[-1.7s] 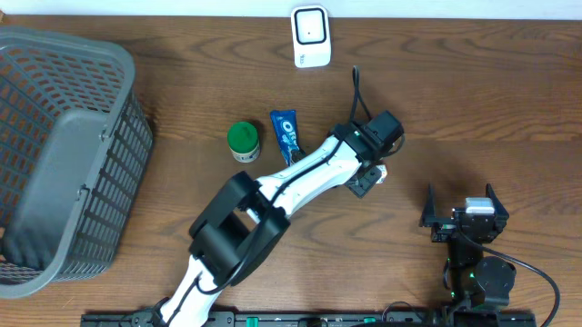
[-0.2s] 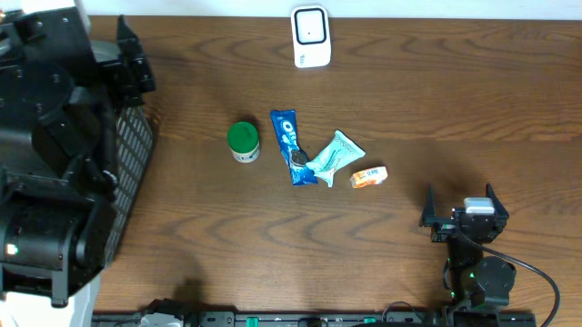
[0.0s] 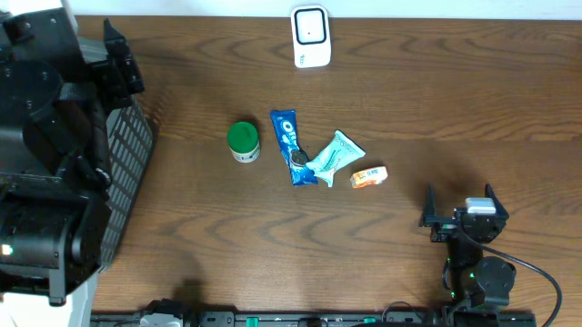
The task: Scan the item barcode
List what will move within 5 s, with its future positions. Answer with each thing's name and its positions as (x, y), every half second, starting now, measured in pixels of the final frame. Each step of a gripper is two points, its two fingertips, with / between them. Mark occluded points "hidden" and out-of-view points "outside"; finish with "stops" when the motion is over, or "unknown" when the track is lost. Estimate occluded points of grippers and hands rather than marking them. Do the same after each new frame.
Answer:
robot's left gripper: (31, 38)/(106, 25) outside/(47, 60) outside outside outside/(32, 216) stops
robot's right gripper: (430, 184)/(483, 185) (430, 183)/(481, 186) (428, 182)/(470, 188) (405, 169)/(441, 180) (386, 157)/(386, 157) (355, 160)/(355, 160) (366, 164)/(366, 164) (370, 162)/(370, 162) (383, 176)/(383, 176) (380, 171)/(380, 171) (368, 172)/(368, 172)

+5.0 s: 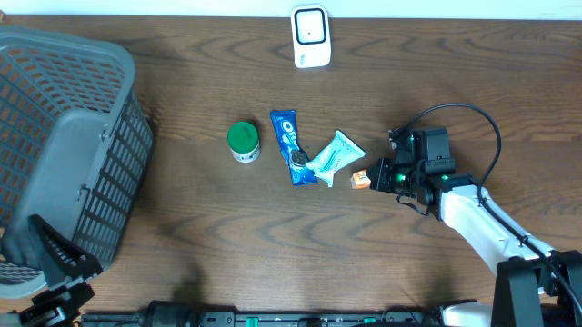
small orange and white packet: (369, 178) (369, 178) (369, 178) (371, 192) (373, 204) (373, 204) (370, 205) (368, 206) (370, 208) (370, 207) (367, 199)
robot's left gripper: outside/(33, 215) outside/(33, 215) outside/(33, 215) outside/(33, 215) outside/(33, 215) outside/(33, 215) outside/(33, 215) outside/(33, 215) outside/(33, 215) outside/(26, 217) outside/(53, 203)
robot's right gripper: (368, 172)/(368, 172) (359, 163)/(397, 169) (393, 158)/(397, 159) (377, 168)/(377, 168) (360, 186)/(401, 190) (361, 195)/(404, 203) (351, 216)/(382, 222) (343, 208)/(384, 216) (355, 202)/(374, 205) (361, 208)/(379, 210) (357, 204)/(373, 204)

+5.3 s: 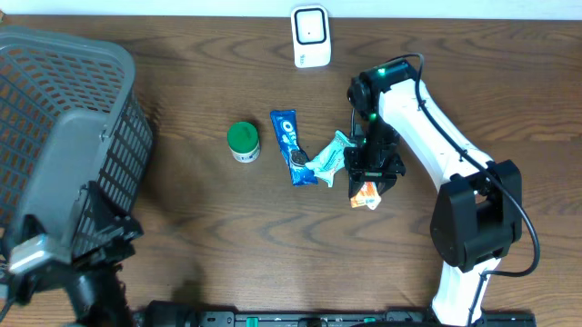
small orange and white packet: (366, 194) (357, 167) (345, 103) hidden hidden hidden hidden hidden (568, 144) (573, 152) (580, 167)
robot's left gripper: (33, 213)/(93, 182) (70, 183)/(126, 156) (81, 179)/(135, 154) (81, 179)/(135, 154) (82, 177)/(135, 152) (100, 180)/(151, 158) (143, 160)/(196, 160) (169, 163)/(218, 171) (178, 172)/(225, 182) (181, 182)/(226, 191) (188, 225)/(229, 232)
robot's right gripper: (354, 198)/(370, 199) (344, 164)/(359, 164) (328, 45)/(343, 43) outside (306, 28)/(320, 27) (311, 31)/(323, 29) outside (480, 53)/(497, 53) (562, 118)/(578, 125) outside (580, 116)/outside

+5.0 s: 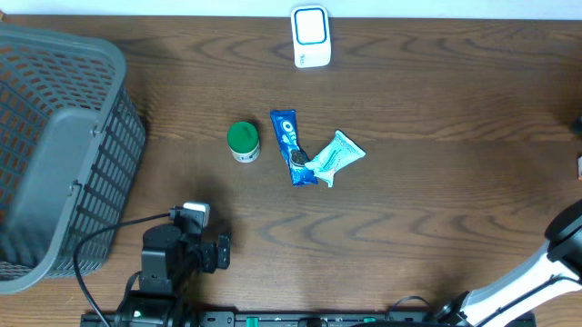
blue Oreo pack: (293, 148) (293, 148) (293, 148) (293, 148) (293, 148) (293, 148) (293, 148) (293, 148) (294, 159) (300, 172) (310, 163)
robot's left gripper: (188, 225)/(229, 232) (186, 229)/(228, 237) (184, 224)/(227, 232) (177, 205)/(222, 214) (175, 183)/(223, 197) stops
robot's right gripper: (580, 116)/outside (461, 61)/(498, 81) (341, 102)/(383, 103) (311, 126)/(355, 118) (313, 123)/(358, 117) (311, 121)/(358, 122) (280, 136)/(319, 127) (279, 150)/(307, 135) (297, 147)/(297, 147) (299, 181)/(299, 181) (302, 164)/(302, 164)

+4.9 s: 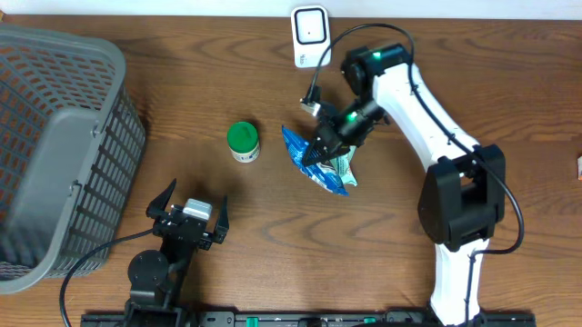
blue Oreo pack: (313, 163) (301, 163) (299, 162) (296, 161) (291, 151) (250, 93) hidden hidden hidden hidden hidden
robot's right gripper: (304, 163)/(304, 163) (292, 161)/(292, 161) (290, 156)/(290, 156) (285, 161)/(285, 161) (285, 152)/(285, 152) (239, 95)/(239, 95) (264, 17)/(264, 17) outside (288, 4)/(288, 4) (294, 3)/(294, 3) (313, 19)/(313, 19)

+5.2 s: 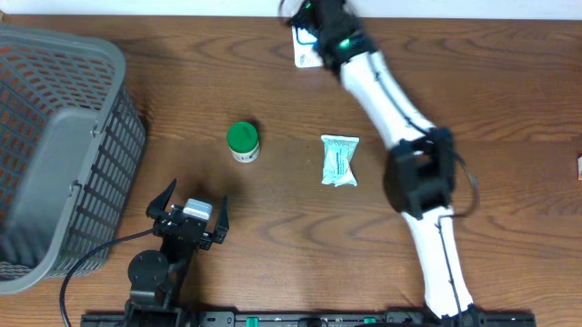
blue Oreo pack: hidden (480, 67) (561, 141) (557, 164) stops
pale teal wipes packet: (339, 160) (339, 160) (339, 160) (339, 160) (339, 160) (339, 160) (339, 160) (340, 160) (341, 160) (346, 165) (300, 170)
robot's right gripper: (341, 23)/(341, 23) (506, 49)/(506, 49) outside (570, 143)/outside (518, 58)/(557, 85) (342, 95)/(384, 100) (296, 159)/(338, 154) (313, 163)/(345, 156) (332, 168)/(355, 163) (346, 171)/(349, 171) (297, 175)/(299, 175)

